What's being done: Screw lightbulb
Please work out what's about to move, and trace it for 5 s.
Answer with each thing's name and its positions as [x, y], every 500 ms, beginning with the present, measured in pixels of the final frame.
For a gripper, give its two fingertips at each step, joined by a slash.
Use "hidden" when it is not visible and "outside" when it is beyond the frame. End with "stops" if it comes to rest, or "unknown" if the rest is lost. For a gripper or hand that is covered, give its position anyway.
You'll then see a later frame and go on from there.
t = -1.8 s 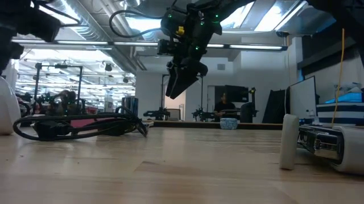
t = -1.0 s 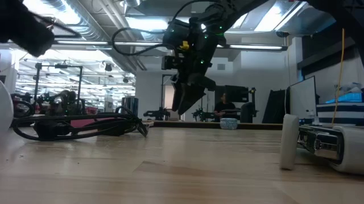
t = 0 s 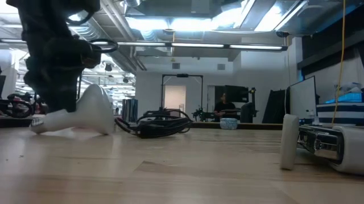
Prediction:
white light bulb: [82, 114] [89, 114] [93, 114] stops
chrome lamp socket base: [130, 117] [130, 117] [130, 117] [130, 117] [132, 117] [147, 118] [178, 119] [204, 120] [202, 120] [199, 120] [197, 120]
bundled black power cord: [155, 124] [159, 124] [162, 124] [162, 124] [168, 125] [196, 127] [243, 128] [286, 129] [286, 129] [283, 129] [280, 129]
robot's left gripper: [64, 114]/[73, 110] [87, 110]/[96, 104] [90, 109]/[98, 104] [90, 110]/[98, 104] [90, 110]/[98, 104] [90, 110]/[98, 104] [90, 110]/[98, 104] [90, 109]/[98, 104] [90, 109]/[98, 104] [93, 109]/[96, 105] [94, 108]/[94, 106]
robot's right gripper: outside outside [206, 53]/[203, 54] [169, 96]/[169, 98] [176, 117]/[177, 118] [202, 133]/[201, 133] [266, 141]/[262, 141] [312, 144]/[310, 143] [307, 142]/[301, 141] [317, 143]/[295, 139] [304, 122]/[283, 120]

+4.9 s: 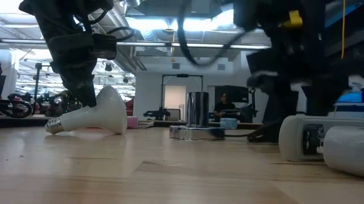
white light bulb: [94, 114] [95, 114] [101, 114] [107, 114] [110, 114] [110, 114] [111, 114] [113, 114] [131, 94] [149, 74] [176, 43]
robot's left gripper: [94, 108]/[95, 106] [96, 108]/[97, 104] [95, 118]/[93, 117] [110, 119]/[109, 118] [106, 135]/[105, 135] [108, 133]/[107, 131] [107, 131]/[105, 125] [107, 129]/[107, 125] [105, 128]/[106, 122] [145, 94]/[146, 79] [179, 59]/[178, 45]
robot's right gripper: [312, 135]/[291, 132] [308, 87]/[288, 88] [256, 59]/[243, 61] [247, 51]/[235, 54] [246, 50]/[234, 53] [247, 50]/[234, 53] [247, 50]/[235, 53] [247, 50]/[235, 53] [251, 55]/[240, 55] [263, 36]/[255, 35] [264, 46]/[257, 43]

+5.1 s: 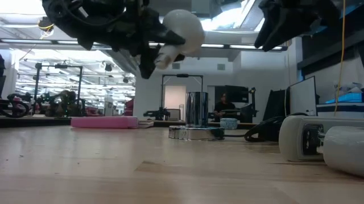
white light bulb: [181, 37] [193, 39] [212, 45] [211, 53] [211, 61] [210, 62] [210, 62] [207, 63] [205, 63] [204, 62] [204, 58]
chrome lamp socket base: [197, 120] [197, 120] [197, 120] [199, 120] [199, 120] [200, 120] [202, 120] [208, 120] stops
bundled black power cord: [278, 129] [278, 129] [278, 129] [279, 129] [280, 129] [281, 129] [282, 129] [288, 128] [291, 128] stops
robot's left gripper: [183, 56]/[184, 42] [203, 56]/[204, 44] [222, 63]/[224, 55] [220, 70]/[222, 62] [218, 79]/[219, 75] [218, 81]/[219, 77] [218, 81]/[219, 77] [217, 84]/[218, 80] [215, 91]/[215, 88] [215, 89]/[216, 85] [217, 85]/[217, 79]
robot's right gripper: [263, 50]/[256, 47] [260, 67]/[252, 65] [251, 69]/[244, 68] [256, 95]/[248, 94] [249, 102]/[242, 101] [230, 86]/[228, 86] [237, 59]/[232, 61] [231, 51]/[227, 54] [235, 55]/[230, 57] [237, 59]/[233, 61] [237, 59]/[232, 61]

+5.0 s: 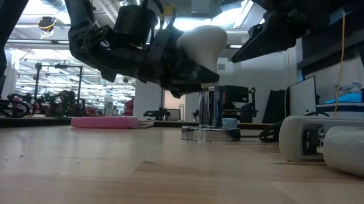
white light bulb: [204, 58] [205, 60] [205, 59] [205, 59] [205, 61] [205, 63] [199, 64] stops
chrome lamp socket base: [210, 121] [210, 121] [210, 121] [210, 121] [210, 120] [210, 120] [199, 120] [193, 120] stops
bundled black power cord: [293, 128] [293, 128] [293, 128] [293, 128] [292, 128] [291, 128] [277, 128] [267, 127] [267, 128] [266, 128] [258, 127]
robot's left gripper: [217, 85]/[217, 79] [217, 86]/[217, 79] [217, 84]/[217, 79] [217, 84]/[217, 79] [217, 85]/[217, 81] [216, 86]/[216, 83] [208, 89]/[209, 87] [203, 88]/[203, 86] stops
robot's right gripper: [237, 59]/[232, 61] [235, 49]/[230, 51] [236, 49]/[231, 51] [234, 47]/[229, 48] [247, 64]/[240, 63] [250, 65]/[242, 66] [261, 104]/[250, 102] [249, 97]/[240, 95] [257, 124]/[248, 121] [250, 133]/[249, 131] [227, 123]/[227, 118]

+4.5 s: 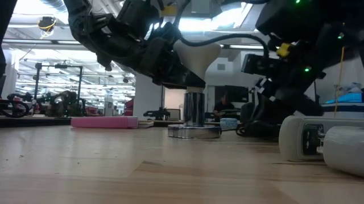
bundled black power cord: [266, 128] [258, 127] [252, 126] [252, 126] [252, 126] [244, 125] [218, 124] [213, 124] [208, 124] [188, 124] [164, 123]
robot's right gripper: [250, 133]/[249, 131] [227, 123]/[227, 118] [234, 92]/[231, 89] [227, 103]/[223, 98] [216, 126]/[213, 120] [214, 128]/[213, 122] [218, 129]/[218, 123] [216, 107]/[214, 102] [211, 127]/[211, 121] [211, 131]/[213, 126] [211, 129]/[214, 123]

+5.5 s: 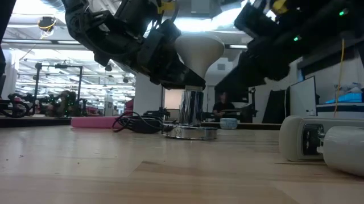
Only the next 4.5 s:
white light bulb: [198, 63] [199, 63] [200, 63] [200, 63] [200, 62] [201, 58] [204, 56] [205, 67] stops
chrome lamp socket base: [191, 119] [189, 118] [187, 117] [187, 116] [189, 116] [194, 112] [200, 106] [202, 116] stops
bundled black power cord: [140, 123] [137, 123] [133, 122] [116, 123] [96, 124] [104, 123] [114, 123] [118, 124] [118, 124] [138, 130]
robot's left gripper: [203, 87]/[203, 84] [203, 86]/[203, 83] [204, 86]/[203, 83] [204, 85]/[203, 82] [204, 86]/[203, 82] [208, 76]/[209, 72] [208, 76]/[211, 71] [210, 89]/[214, 84] stops
robot's right gripper: [216, 91]/[218, 89] [209, 116]/[211, 112] [208, 129]/[210, 124] [208, 126]/[212, 121] [209, 116]/[212, 112] [213, 102]/[215, 99] [216, 112]/[218, 108] [217, 118]/[219, 113] [220, 129]/[222, 123] [224, 130]/[228, 124]

